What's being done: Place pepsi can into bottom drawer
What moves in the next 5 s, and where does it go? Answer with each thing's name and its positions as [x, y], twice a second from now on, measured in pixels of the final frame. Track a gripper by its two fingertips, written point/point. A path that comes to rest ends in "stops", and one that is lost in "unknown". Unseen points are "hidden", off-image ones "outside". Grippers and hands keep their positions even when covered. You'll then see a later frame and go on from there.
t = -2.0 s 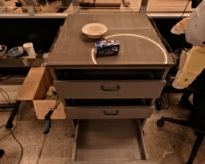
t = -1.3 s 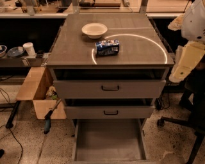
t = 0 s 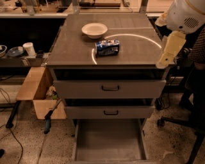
robot gripper: [161, 66]/[156, 23] [155, 60]/[150, 18] [148, 54]/[143, 13] [142, 50]/[137, 10] [136, 50]/[131, 11] [130, 50]/[124, 12] [121, 51]/[115, 13] [113, 49]/[107, 14] [110, 48]/[104, 15] [111, 49]/[106, 16] [111, 51]/[109, 20]

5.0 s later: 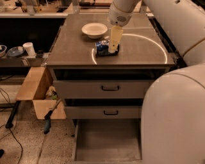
robot gripper: [111, 51]/[109, 20] [111, 54]/[109, 23] [110, 55]/[107, 25] [107, 55]/[105, 26] [106, 55]/[104, 27] [104, 57]/[103, 31] [103, 58]/[103, 32] [102, 54]/[102, 37] [101, 53]/[101, 38] stops

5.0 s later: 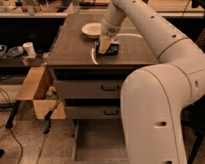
blue pepsi can: [107, 46] [108, 44] [108, 41] [109, 40] [112, 42] [118, 45] [121, 51] [120, 53] [122, 59] [123, 64] [125, 69]
robot gripper: [101, 53]/[101, 39] [102, 50]/[102, 36] [102, 47]/[102, 33] [103, 47]/[102, 32] [105, 49]/[104, 34] [111, 52]/[110, 37] [113, 58]/[112, 42] [113, 61]/[112, 44] [114, 67]/[113, 50] [115, 71]/[114, 54] [116, 76]/[116, 59]

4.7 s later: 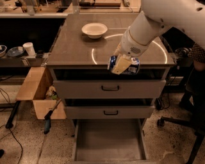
blue pepsi can: [124, 65] [125, 71] [128, 80] [131, 91] [130, 99] [128, 103] [128, 107] [127, 114] [125, 122] [124, 124] [123, 127]
robot gripper: [115, 73]/[115, 55] [117, 78]/[116, 60] [119, 87]/[119, 69] [122, 97]/[122, 79] [121, 105]/[122, 87] [120, 109]/[121, 92] [119, 113]/[121, 96] [119, 119]/[120, 103] [117, 127]/[119, 112] [117, 129]/[118, 114] [115, 132]/[117, 117]

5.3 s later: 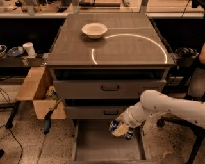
blue pepsi can: [122, 130] [121, 133] [122, 134] [122, 136] [123, 137] [124, 138] [123, 137] [123, 137] [123, 139] [124, 142] [124, 143]
robot gripper: [115, 135]/[116, 120] [114, 137]/[116, 123] [114, 138]/[117, 125] [115, 140]/[117, 126] [116, 141]/[118, 128] [116, 141]/[119, 129] [115, 140]/[119, 128] [115, 140]/[119, 128] [116, 142]/[119, 131] [117, 144]/[120, 133] [117, 145]/[121, 135]

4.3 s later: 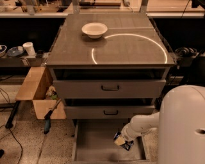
blue pepsi can: [124, 141] [124, 142] [124, 144] [124, 145] [124, 145] [124, 145] [124, 146] [124, 147] stops
robot gripper: [117, 143]/[120, 133] [117, 145]/[120, 134] [117, 146]/[121, 136] [118, 146]/[121, 137] [118, 147]/[121, 137] [117, 147]/[121, 137] [117, 148]/[121, 138] [117, 149]/[121, 139] stops

